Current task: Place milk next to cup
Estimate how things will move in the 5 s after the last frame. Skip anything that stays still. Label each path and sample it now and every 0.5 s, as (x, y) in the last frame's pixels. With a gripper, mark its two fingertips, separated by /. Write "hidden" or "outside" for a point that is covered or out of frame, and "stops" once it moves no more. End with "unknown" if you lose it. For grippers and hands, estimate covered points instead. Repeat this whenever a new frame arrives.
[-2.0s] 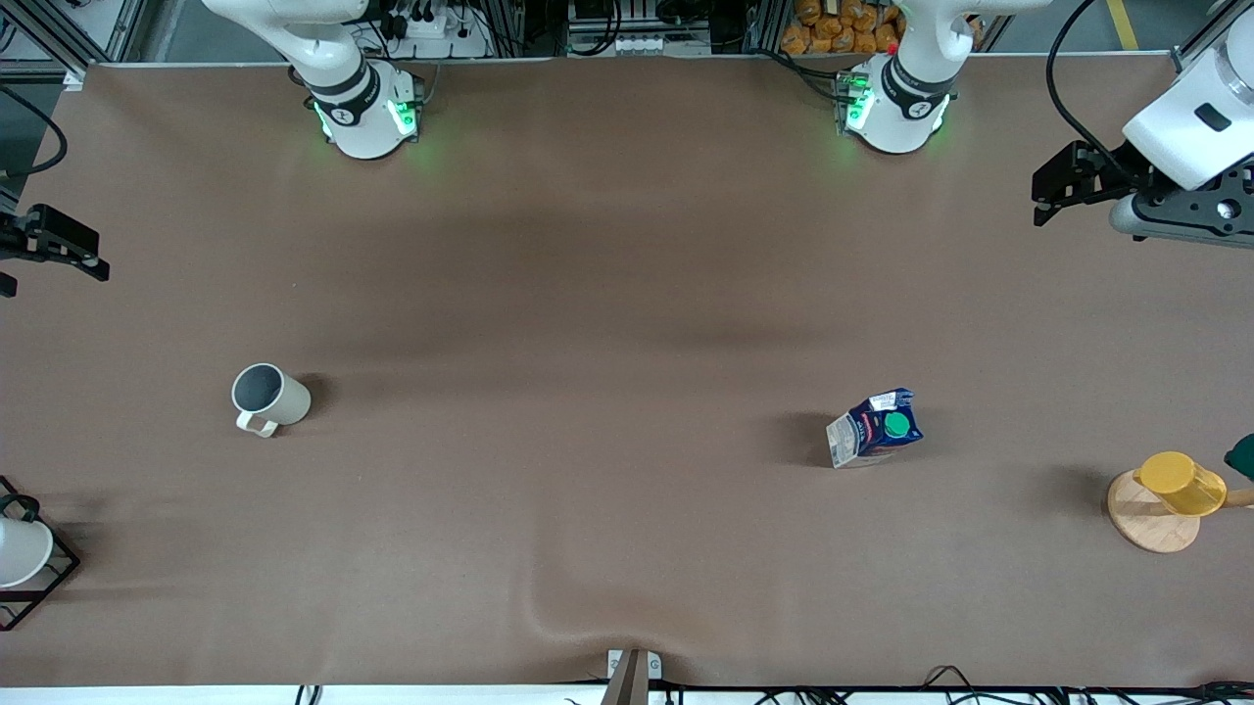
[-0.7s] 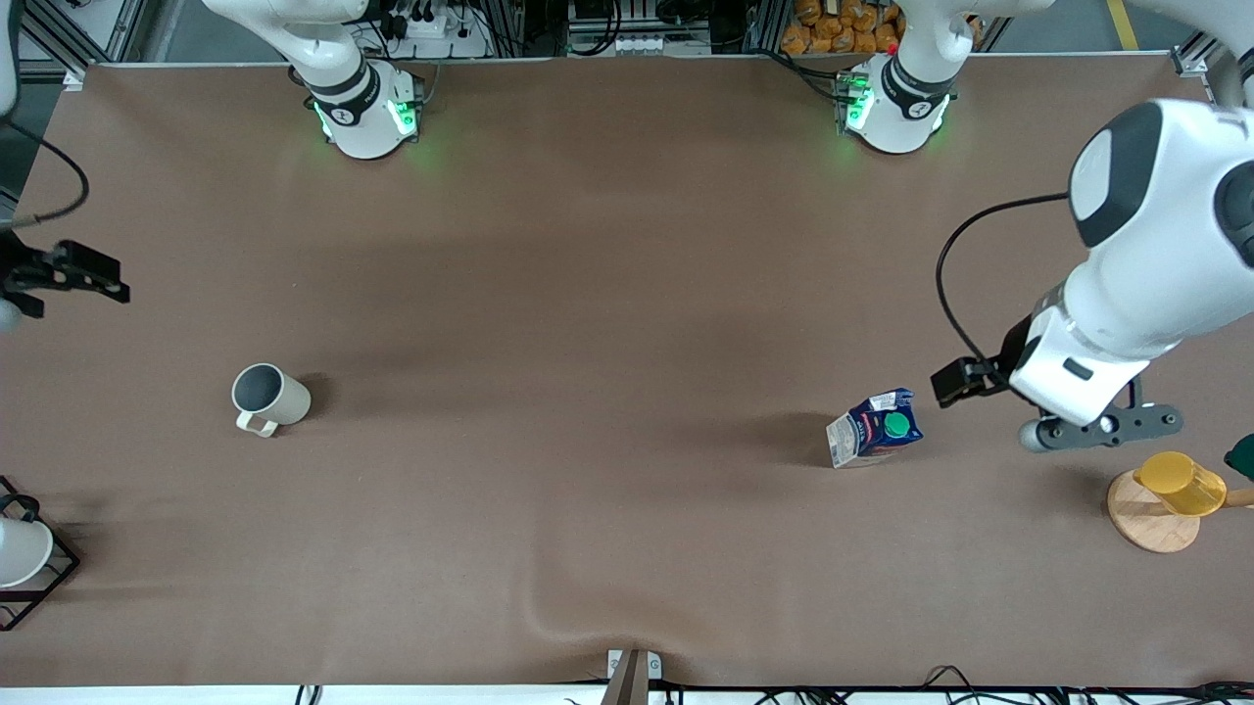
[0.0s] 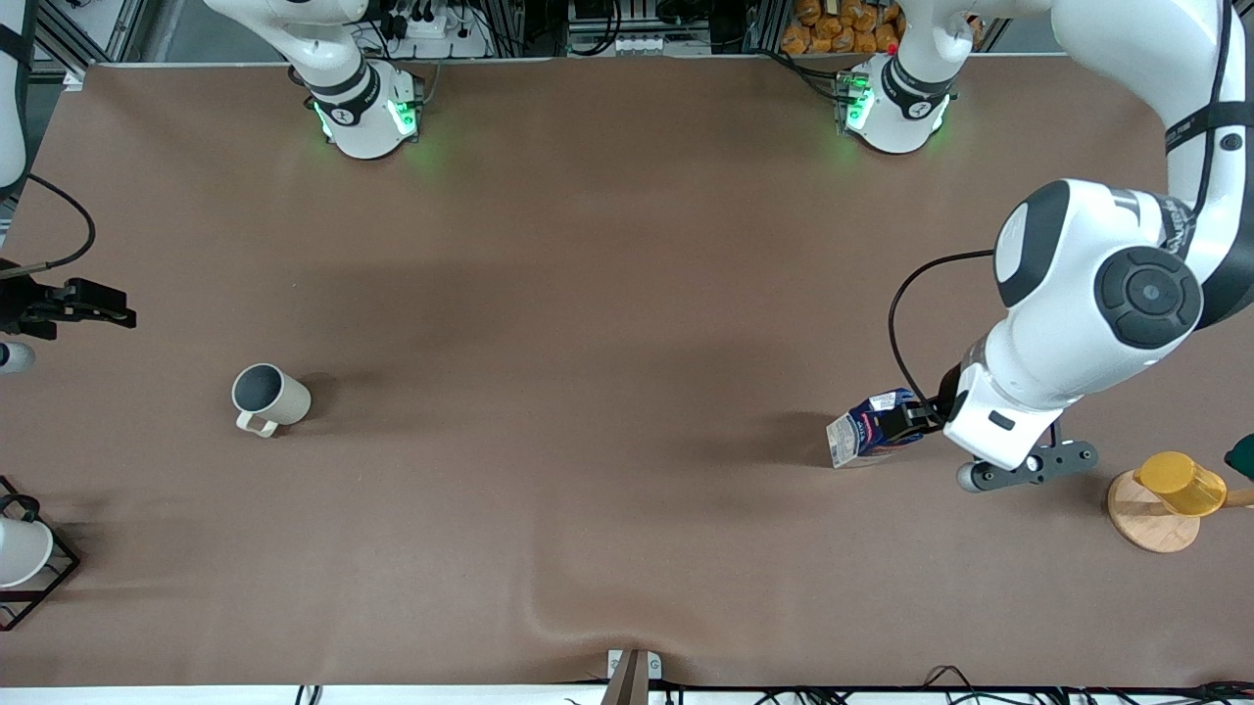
white mug with grey interior: (270, 398) (270, 398) (270, 398) (270, 398) (270, 397) (271, 393) (278, 387) (291, 390) (304, 394) (366, 397) (510, 390)
blue and white milk carton: (874, 427) (874, 427) (874, 427) (874, 427) (874, 427) (874, 427) (879, 420) (832, 392) (770, 357) (745, 345) (740, 340)
robot's left gripper: (893, 436)/(960, 422) (870, 446)/(934, 433) (863, 444)/(927, 435) (857, 431)/(919, 424) (859, 427)/(920, 420) (864, 426)/(916, 420) (881, 420)/(907, 417) (868, 374)/(893, 370) (764, 330)/(789, 325) (745, 319)/(770, 315) (740, 316)/(766, 312)
robot's right gripper: (58, 331)/(131, 320) (40, 329)/(114, 320) (63, 354)/(131, 347) (154, 390)/(213, 380) (204, 415)/(251, 406) (225, 409)/(256, 403) (214, 394)/(257, 386) (236, 395)/(264, 388) (263, 395)/(265, 395) (337, 393)/(339, 393) (491, 376)/(493, 377)

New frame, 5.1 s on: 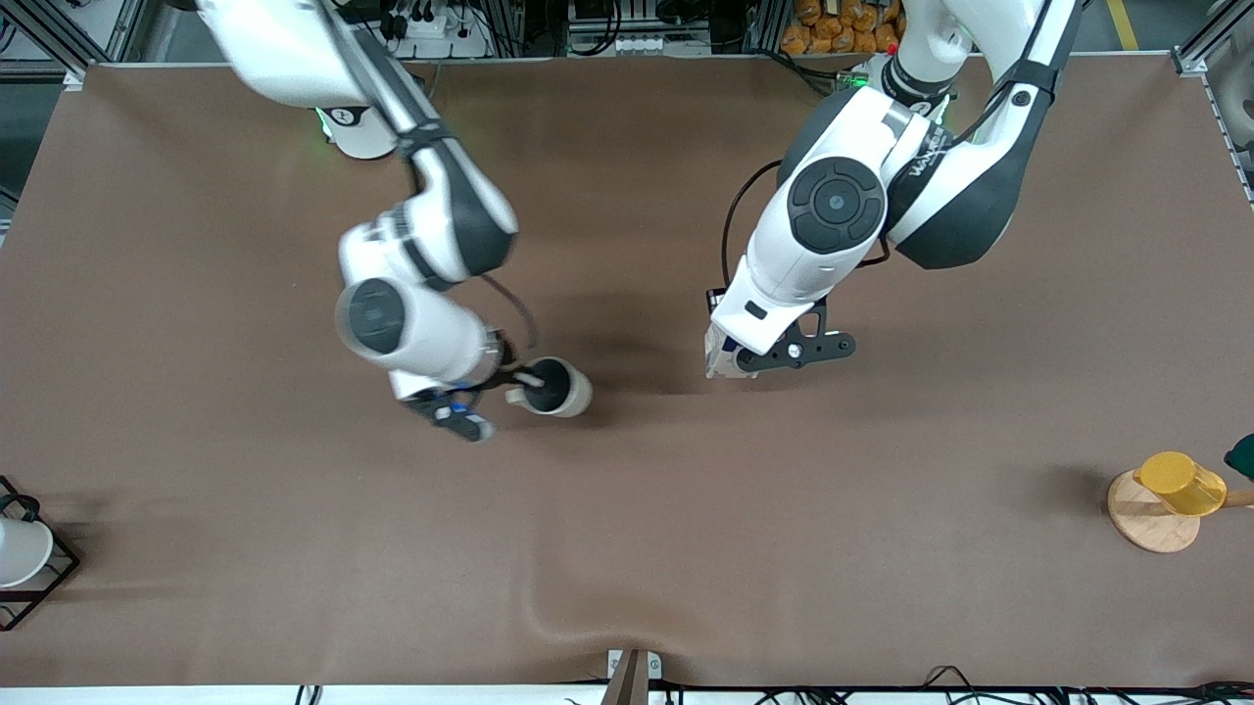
white mug with grey interior: (551, 388) (582, 390) (613, 392) (633, 394) stops
blue and white milk carton: (739, 339) (740, 340) (742, 340) (732, 333) (701, 312) (669, 291) (629, 294) (630, 322) (636, 334) stops
robot's left gripper: (738, 314)/(763, 310) (740, 313)/(766, 309) (744, 313)/(770, 309) (745, 313)/(770, 309) (740, 310)/(766, 306) (664, 255)/(689, 255) (621, 264)/(644, 265) (622, 299)/(644, 298) (628, 312)/(650, 311) (618, 320)/(654, 316) (606, 301)/(670, 293)
robot's right gripper: (530, 375)/(532, 376) (610, 384)/(611, 385) (607, 383)/(618, 390) (546, 372)/(592, 401) (356, 398)/(415, 414) (170, 420)/(232, 423) (62, 353)/(128, 348) (88, 272)/(154, 267) (108, 276)/(178, 274) (99, 280)/(170, 278) (90, 281)/(163, 279)

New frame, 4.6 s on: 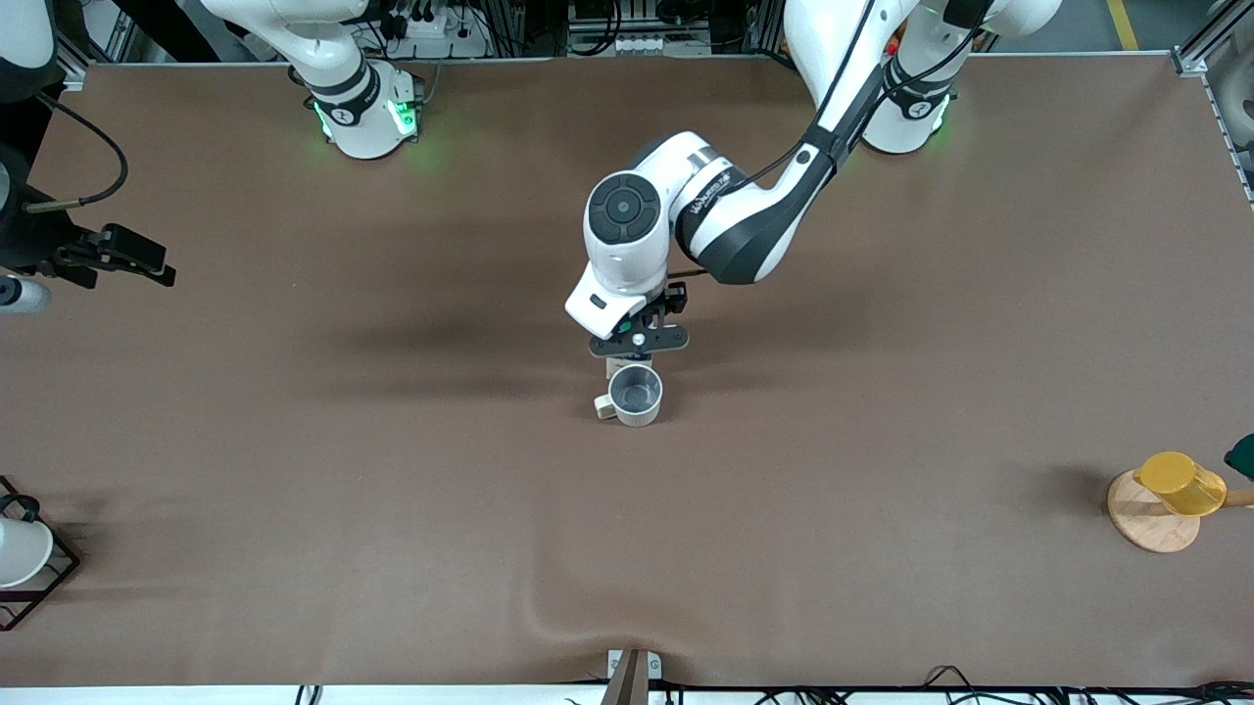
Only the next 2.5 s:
robot's left gripper: (613, 320)/(656, 315) (623, 302)/(689, 292) (921, 395)/(988, 366) (1025, 280)/(1108, 273) (1086, 177)/(1179, 184) (1068, 191)/(1158, 196)
robot's right gripper: (97, 281)/(169, 278) (87, 281)/(160, 279) (76, 278)/(152, 274) stops

